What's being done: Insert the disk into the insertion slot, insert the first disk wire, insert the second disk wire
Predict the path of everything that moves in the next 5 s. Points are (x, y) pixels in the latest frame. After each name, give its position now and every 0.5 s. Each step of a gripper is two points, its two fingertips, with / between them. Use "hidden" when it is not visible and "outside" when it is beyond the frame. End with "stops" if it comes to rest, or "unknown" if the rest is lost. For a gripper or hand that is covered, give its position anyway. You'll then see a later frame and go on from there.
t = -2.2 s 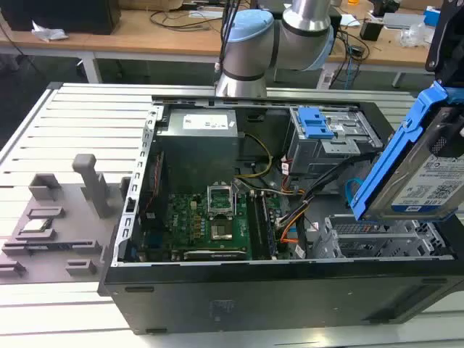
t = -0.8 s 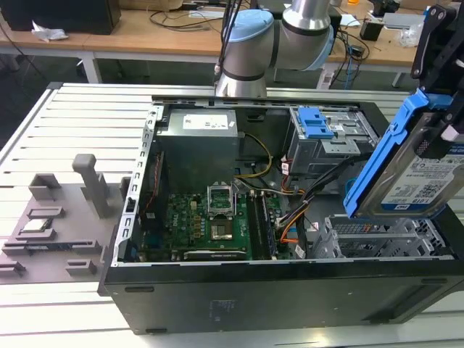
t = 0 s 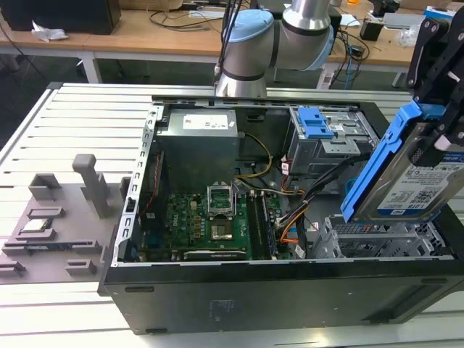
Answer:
hard disk in blue caddy: (422, 164) (419, 167) (414, 174) (410, 180) (407, 180) (404, 181) (401, 184) (398, 188) (394, 192) (391, 196) (386, 201)
black two-finger gripper: (425, 164)/(421, 155) (422, 168)/(418, 159) (417, 174)/(413, 166) (412, 181)/(408, 172) (409, 180)/(405, 171) (406, 182)/(402, 173) (402, 185)/(399, 176) (398, 190)/(395, 182) (395, 194)/(392, 186) (391, 199)/(388, 190) (387, 204)/(384, 195)

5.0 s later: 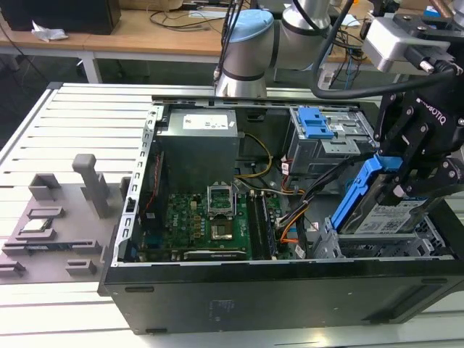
hard disk in blue caddy: (386, 201) (383, 207) (367, 235) (364, 241) stops
black two-finger gripper: (387, 204)/(384, 195) (387, 203)/(384, 194) (385, 199)/(380, 187) (384, 197)/(380, 188) (387, 196)/(384, 191) (402, 195)/(400, 191) (407, 195)/(405, 191) (406, 194)/(404, 189) (399, 190)/(397, 186) (392, 184)/(389, 180) (388, 182)/(385, 176)

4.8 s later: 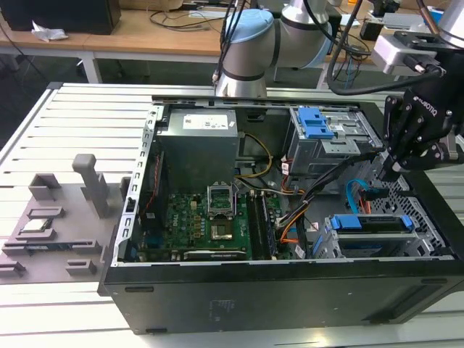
black two-finger gripper: (387, 181)/(385, 177) (389, 183)/(384, 174) (391, 186)/(383, 171) (391, 188)/(382, 172) (388, 191)/(379, 175) (385, 194)/(377, 178) (383, 196)/(375, 180) (381, 197)/(375, 184) (378, 197)/(374, 189) (376, 197)/(374, 192) (377, 198)/(375, 193)

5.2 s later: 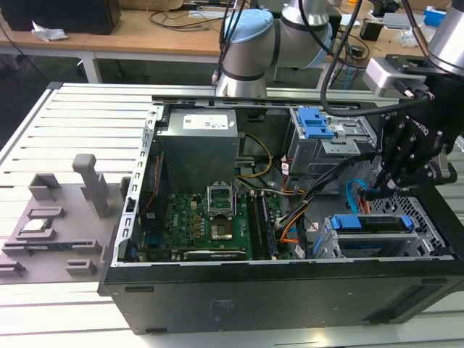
red and black power cable: (369, 200) (372, 205) (375, 208) (376, 208) (377, 209) (378, 210) (379, 211) (380, 211) stops
black two-finger gripper: (378, 199)/(376, 194) (384, 207)/(382, 202) (388, 213)/(386, 208) (389, 215)/(387, 210) (389, 216)/(387, 211) (390, 218)/(388, 213) (391, 220)/(389, 215) (390, 221)/(388, 216) (390, 222)/(388, 217) (394, 219)/(390, 212) (401, 213)/(394, 202)

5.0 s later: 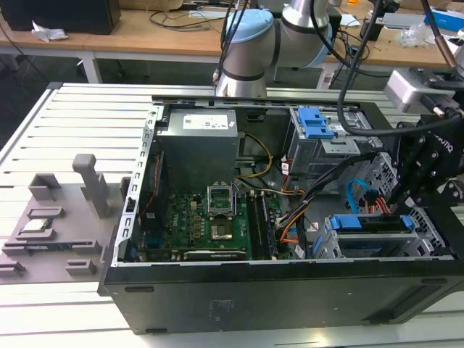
black two-finger gripper: (401, 213)/(394, 202) (406, 199)/(402, 191) (408, 195)/(405, 189) (408, 195)/(405, 188) (406, 195)/(403, 188) (403, 195)/(398, 186) (399, 194)/(394, 183) (396, 193)/(389, 180) (392, 193)/(384, 179) (387, 194)/(379, 179) (381, 195)/(373, 181)

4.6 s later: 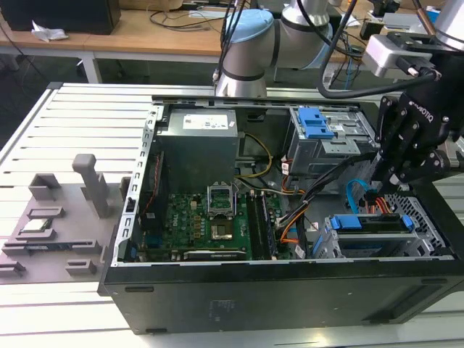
blue SATA data cable: (357, 192) (357, 192) (357, 192) (357, 192) (357, 191) (357, 192) (357, 193) (357, 196) (359, 199) stops
black two-finger gripper: (386, 194)/(378, 179) (379, 195)/(372, 181) (375, 197)/(368, 183) (374, 199)/(367, 184) (372, 198)/(367, 189) (371, 199)/(369, 193) (372, 202)/(370, 196) (371, 206)/(369, 200) (373, 214)/(371, 208) (376, 220)/(374, 214) (376, 221)/(374, 215)

